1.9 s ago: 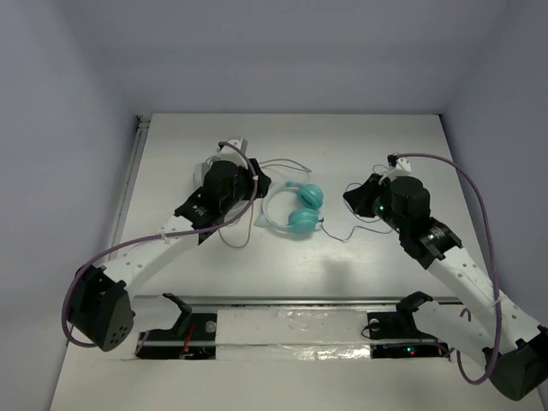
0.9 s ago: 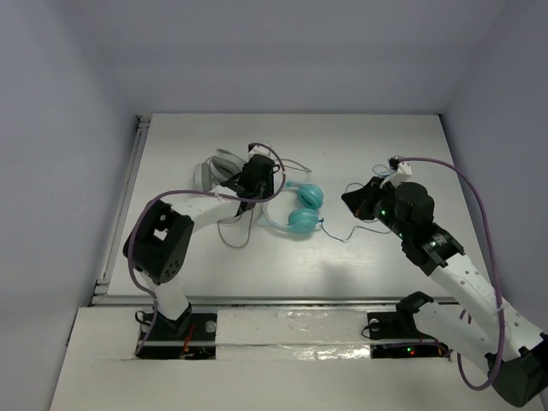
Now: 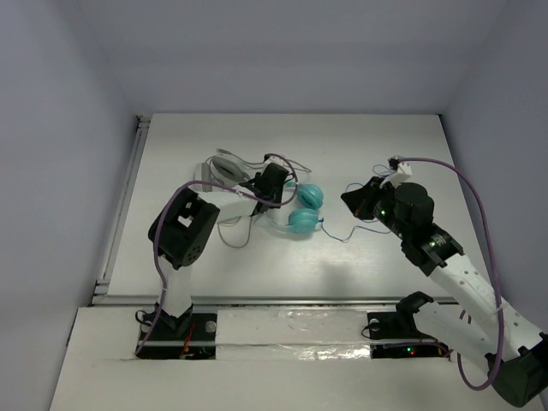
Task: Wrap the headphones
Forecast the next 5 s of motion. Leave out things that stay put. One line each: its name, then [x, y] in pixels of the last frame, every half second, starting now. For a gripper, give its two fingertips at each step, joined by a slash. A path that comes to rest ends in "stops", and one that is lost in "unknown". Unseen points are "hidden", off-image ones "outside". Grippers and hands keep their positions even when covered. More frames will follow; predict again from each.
teal cat-ear headphones with blue cable: [295, 208] [302, 203] [311, 131] [302, 120] [297, 110] [295, 99] [287, 88] [278, 82] [253, 122] [238, 113] [288, 170]
robot's left gripper: [264, 199]/[273, 200] [271, 191]/[275, 192] [271, 118]/[276, 119] [260, 107]/[264, 108] [257, 92]/[261, 93] [257, 81]/[261, 82] [246, 67]/[249, 68] [243, 76]/[246, 76] [214, 135]/[217, 133] [203, 127]/[206, 125] [258, 167]/[262, 167]
robot's right gripper: [342, 194]/[342, 194] [339, 196]/[340, 196] [330, 194]/[343, 190] [341, 191]/[356, 185] [330, 185]/[347, 179] [313, 193]/[324, 187] [313, 198]/[323, 196] [317, 204]/[317, 204] [310, 221]/[310, 221] [303, 228]/[303, 228] [312, 203]/[312, 203]

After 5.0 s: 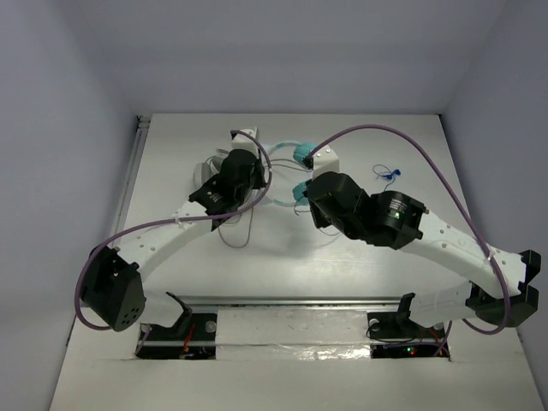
teal cat-ear headphones with blue cable: [291, 174] [304, 201] [307, 229] [303, 224] [298, 203] [299, 182] [301, 162] [299, 142] [299, 123] [286, 107] [266, 102]
robot's left gripper: [258, 167]/[262, 167] [270, 187]/[274, 188] [280, 206]/[283, 208] [281, 204]/[284, 206] [271, 178]/[274, 179] [273, 161]/[276, 163] [272, 138]/[275, 140] [265, 117]/[268, 119] [261, 96]/[264, 98] [252, 105]/[256, 105] [223, 101]/[227, 99]
robot's right gripper: [312, 203]/[312, 203] [332, 192]/[332, 192] [340, 187]/[340, 187] [352, 180]/[352, 180] [336, 190]/[336, 190] [318, 189]/[330, 188] [303, 188]/[318, 186] [303, 196]/[316, 195] [308, 200]/[317, 199] [307, 220]/[307, 220] [298, 264]/[298, 264]

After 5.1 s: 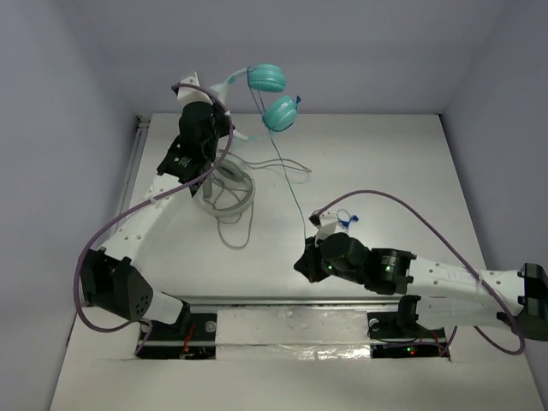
teal cat-ear headphones with blue cable: [262, 101] [278, 169] [291, 212] [296, 240] [296, 240] [298, 230] [301, 210] [307, 183] [309, 159] [307, 153] [306, 149]
robot's left gripper: [221, 112]/[225, 110] [238, 171]/[242, 170] [256, 206]/[260, 206] [260, 221]/[263, 223] [270, 222]/[273, 224] [275, 207]/[278, 209] [276, 183]/[278, 185] [280, 160]/[283, 161] [277, 138]/[280, 140] [270, 131]/[274, 133] [271, 131]/[274, 132]
robot's right gripper: [294, 265]/[294, 265] [295, 242]/[295, 242] [319, 205]/[319, 205] [321, 191]/[321, 191] [319, 187]/[319, 187] [332, 179]/[332, 179] [325, 188]/[333, 188] [314, 200]/[327, 199] [327, 199]/[333, 199] [316, 216]/[328, 215] [310, 218]/[325, 220]

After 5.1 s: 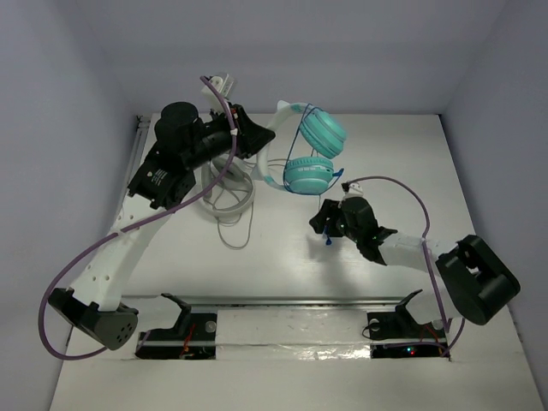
teal cat-ear headphones with blue cable: [306, 148] [302, 123] [286, 90] [272, 101] [279, 141] [302, 211] [294, 250] [298, 249] [301, 227] [316, 200] [321, 180]
robot's left gripper: [270, 131]/[274, 132] [264, 107]/[268, 108] [242, 88]/[245, 87] [222, 99]/[227, 98] [246, 128]/[250, 129] [271, 192]/[274, 194] [264, 222]/[267, 224] [270, 215]/[272, 218] [277, 193]/[280, 196] [288, 166]/[292, 169] [290, 150]/[293, 153]
robot's right gripper: [310, 220]/[324, 221] [312, 216]/[312, 216] [300, 238]/[300, 238] [295, 249]/[295, 249] [297, 243]/[297, 243] [333, 220]/[333, 220] [342, 210]/[342, 210] [344, 206]/[344, 206] [323, 210]/[323, 210] [328, 202]/[336, 200] [326, 208]/[328, 207]

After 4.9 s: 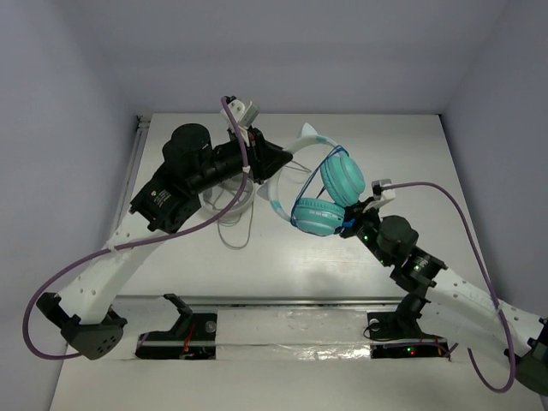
teal cat-ear headphones with blue cable: [319, 183] [328, 167] [320, 160] [316, 169] [319, 181] [320, 185] [321, 186] [325, 194] [329, 215] [330, 224] [330, 227]
robot's left gripper: [289, 151]/[292, 154] [293, 147]/[296, 148] [282, 155]/[286, 154] [277, 171]/[281, 171] [284, 189]/[288, 189] [282, 191]/[286, 191] [281, 187]/[285, 187] [286, 192]/[290, 191] [291, 206]/[295, 206] [294, 214]/[298, 214] [296, 213]/[300, 214]
robot's right gripper: [324, 207]/[331, 206] [321, 210]/[322, 210] [314, 222]/[315, 222] [301, 219]/[302, 219] [300, 213]/[300, 213] [303, 211]/[303, 211] [304, 210]/[304, 210] [309, 215]/[310, 215] [309, 213]/[311, 217] [308, 206]/[315, 217] [349, 203]/[349, 203]

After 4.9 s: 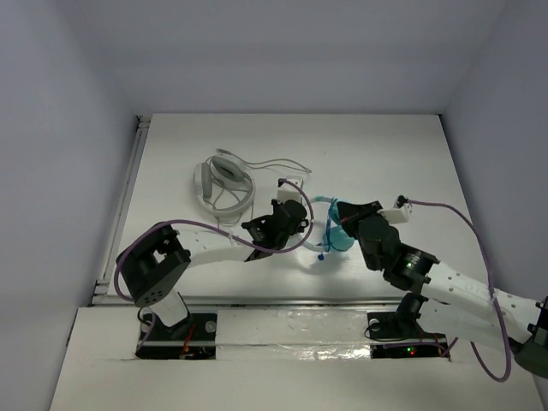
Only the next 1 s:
teal cat-ear headphones with blue cable: [330, 224] [330, 237] [328, 237]
robot's left gripper: [295, 212]/[299, 213] [297, 221]/[304, 223] [272, 178]/[307, 180]
robot's right gripper: [340, 202]/[340, 202] [378, 209]/[378, 209] [396, 187]/[413, 202]

